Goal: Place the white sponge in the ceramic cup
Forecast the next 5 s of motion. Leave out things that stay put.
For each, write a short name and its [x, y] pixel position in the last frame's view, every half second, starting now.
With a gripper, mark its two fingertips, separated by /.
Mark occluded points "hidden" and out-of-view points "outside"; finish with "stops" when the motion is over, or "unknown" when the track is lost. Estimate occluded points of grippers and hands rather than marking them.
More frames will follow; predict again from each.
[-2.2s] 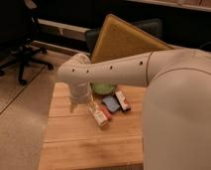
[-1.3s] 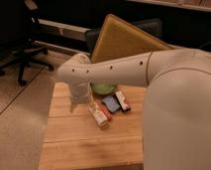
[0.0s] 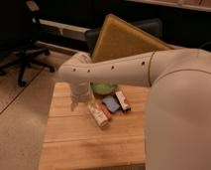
robot's right gripper: [75, 110]/[95, 107] [87, 96]/[106, 89] [95, 91]/[113, 83] [107, 89]/[124, 82] [102, 95]/[118, 90] [102, 95]/[118, 89] [101, 100]/[115, 93] [102, 104]/[116, 97] [102, 106]/[115, 100] [103, 106]/[114, 101] [108, 103]/[109, 102]

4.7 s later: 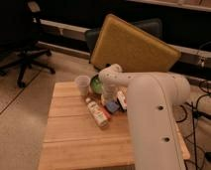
pale blue-white sponge: [111, 105] [110, 104] [103, 92] [98, 81] [96, 75] [95, 75] [87, 71] [79, 68] [75, 70] [75, 73] [76, 74]
robot's right gripper: [105, 105]/[112, 102] [108, 102]/[109, 101] [101, 90]/[102, 90] [96, 77]/[97, 76] [94, 72]/[95, 72] [93, 73]/[94, 72] [86, 69]/[87, 68] [77, 65]/[78, 65] [75, 67]/[75, 66] [73, 72]/[74, 71] [75, 71]/[76, 70]

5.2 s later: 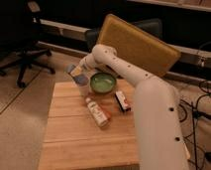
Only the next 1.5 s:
robot's right gripper: [75, 72]/[76, 71] [76, 74]/[79, 71] [74, 76]/[80, 70] [73, 78]/[82, 69]

